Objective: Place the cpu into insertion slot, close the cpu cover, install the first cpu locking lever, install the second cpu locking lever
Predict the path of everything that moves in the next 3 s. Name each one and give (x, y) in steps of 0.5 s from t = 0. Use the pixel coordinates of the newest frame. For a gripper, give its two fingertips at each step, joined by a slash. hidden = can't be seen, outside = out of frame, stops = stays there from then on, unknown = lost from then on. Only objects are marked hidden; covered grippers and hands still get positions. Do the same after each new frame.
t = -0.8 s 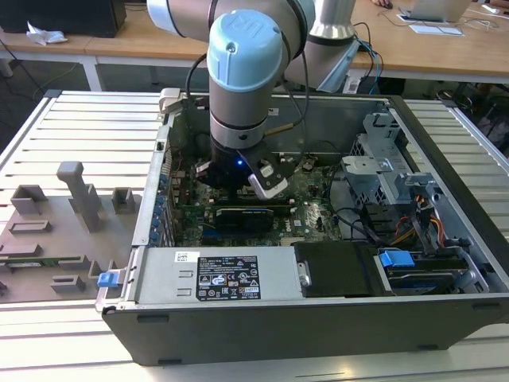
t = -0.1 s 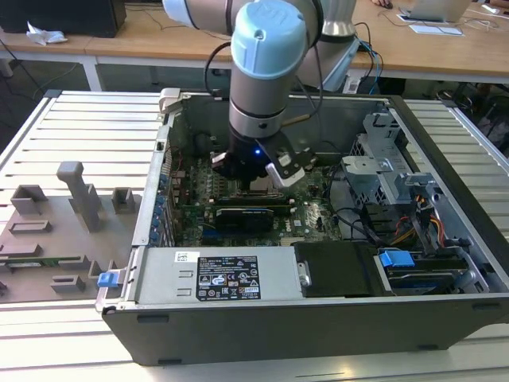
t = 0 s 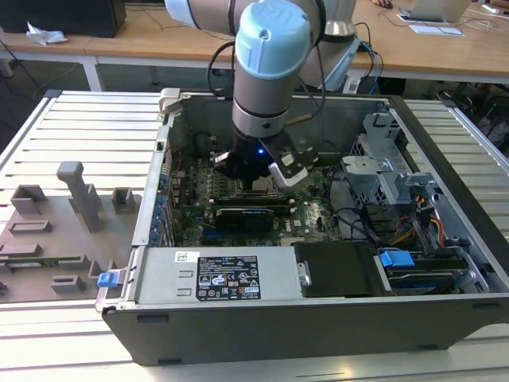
gripper: (248, 187)/(248, 187) (257, 186)/(257, 186) (258, 189)/(258, 190) (258, 184)/(258, 184) (259, 174)/(259, 174) (260, 162)/(260, 162) (260, 160)/(260, 160)

